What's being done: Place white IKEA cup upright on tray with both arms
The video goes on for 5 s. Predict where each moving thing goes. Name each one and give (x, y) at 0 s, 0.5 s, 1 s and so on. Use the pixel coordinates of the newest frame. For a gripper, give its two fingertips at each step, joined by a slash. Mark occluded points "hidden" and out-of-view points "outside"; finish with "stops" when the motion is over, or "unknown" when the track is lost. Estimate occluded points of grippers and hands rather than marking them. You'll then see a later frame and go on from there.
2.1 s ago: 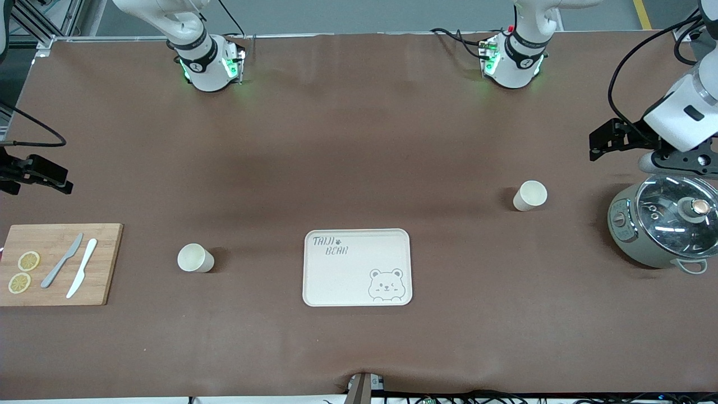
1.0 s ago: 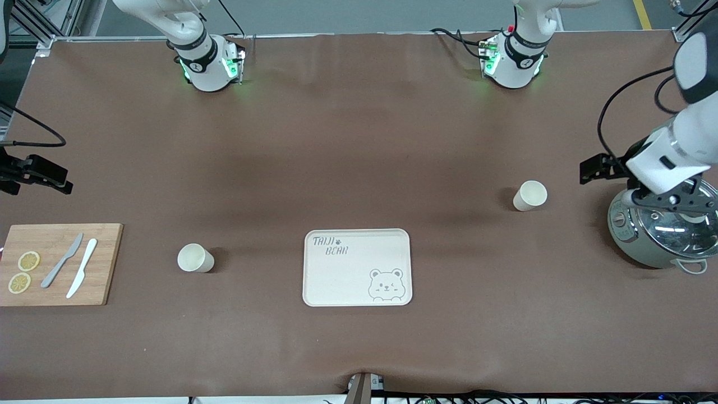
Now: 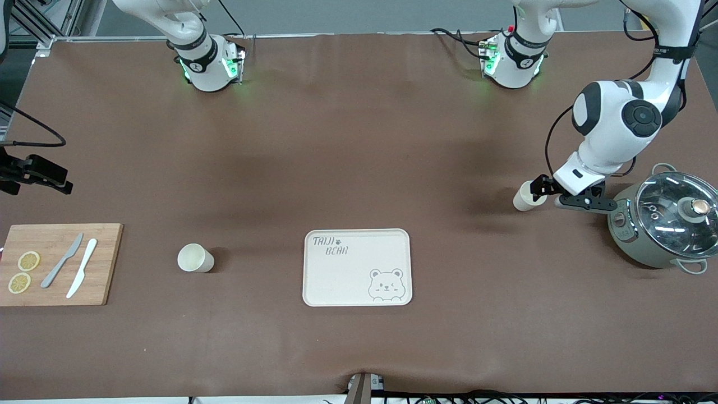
white cup: (530, 195) (530, 195) (529, 196) (529, 196) (528, 197) (530, 207) (526, 220) (478, 246) (429, 249) (400, 248) (388, 252)
robot's left gripper: (536, 199)/(568, 204) (537, 196)/(569, 200) (530, 201)/(560, 204) (526, 202)/(556, 205) (522, 202)/(551, 205) (527, 204)/(540, 206) (535, 226)/(536, 226) (478, 251)/(479, 250) (436, 250)/(437, 250) (395, 248)/(396, 247) (394, 253)/(395, 252)

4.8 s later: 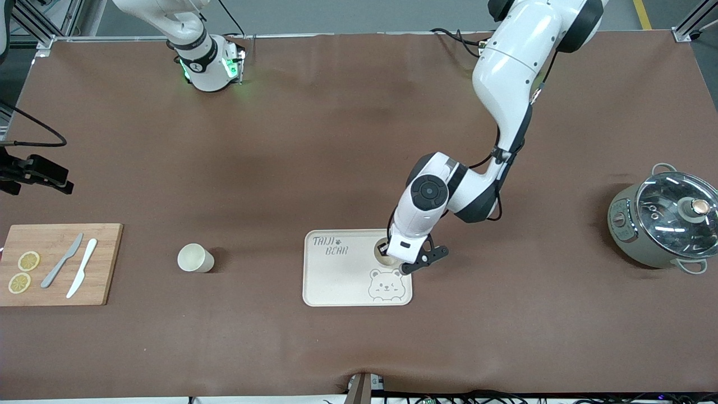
robot's left gripper: (394, 252)/(395, 252) (393, 253)/(395, 252) (387, 257)/(404, 249) (446, 251)/(481, 239) (558, 257)/(597, 255) (605, 212)/(649, 213) (619, 156)/(667, 158) (626, 132)/(676, 136) (619, 129)/(669, 133) (608, 142)/(657, 149) (605, 148)/(656, 155)
robot's right gripper: (21, 190)/(69, 189) (21, 190)/(70, 189) (21, 190)/(70, 189) (21, 190)/(70, 189) (22, 190)/(70, 189) (22, 190)/(70, 189) (23, 190)/(72, 189) (31, 192)/(80, 190) (60, 214)/(108, 210) (101, 257)/(143, 252) (122, 276)/(160, 272)

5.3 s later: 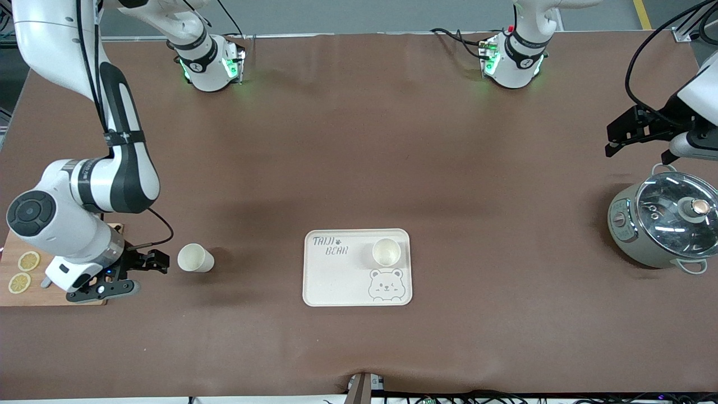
white cup: (195, 258) (195, 258) (195, 258) (195, 258) (195, 258) (195, 258) (195, 258) (205, 257) (216, 256) (247, 251) (306, 241)
robot's left gripper: (609, 154)/(661, 161) (625, 166)/(678, 172) (618, 165)/(670, 173) (607, 162)/(659, 172) (598, 160)/(650, 170) (597, 160)/(649, 170) (601, 160)/(654, 170) (605, 161)/(660, 170) stops
robot's right gripper: (126, 276)/(163, 270) (143, 266)/(176, 258) (156, 264)/(188, 255) (161, 268)/(191, 258) (164, 269)/(194, 259) (164, 269)/(194, 259) (171, 268)/(192, 261) (182, 267)/(183, 266) (189, 266)/(190, 266) (233, 254)/(234, 254) (299, 241)/(301, 241)

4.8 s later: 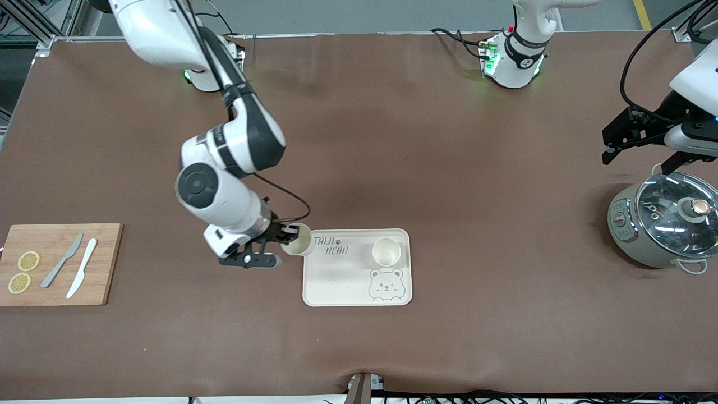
white cup: (297, 239) (325, 246) (337, 247) stops
robot's left gripper: (606, 161)/(661, 171) (606, 161)/(661, 171) (606, 161)/(661, 171) (607, 161)/(661, 171) (606, 161)/(661, 171) (600, 166)/(652, 174) (592, 171)/(642, 178) (590, 168)/(639, 174) (592, 165)/(640, 170) stops
robot's right gripper: (287, 241)/(288, 241) (313, 247)/(314, 247) (329, 247)/(330, 247) (324, 251)/(326, 251) (317, 253)/(329, 253) (299, 239)/(332, 241) (202, 175)/(243, 177) (56, 159)/(103, 155) (11, 180)/(56, 176) stops

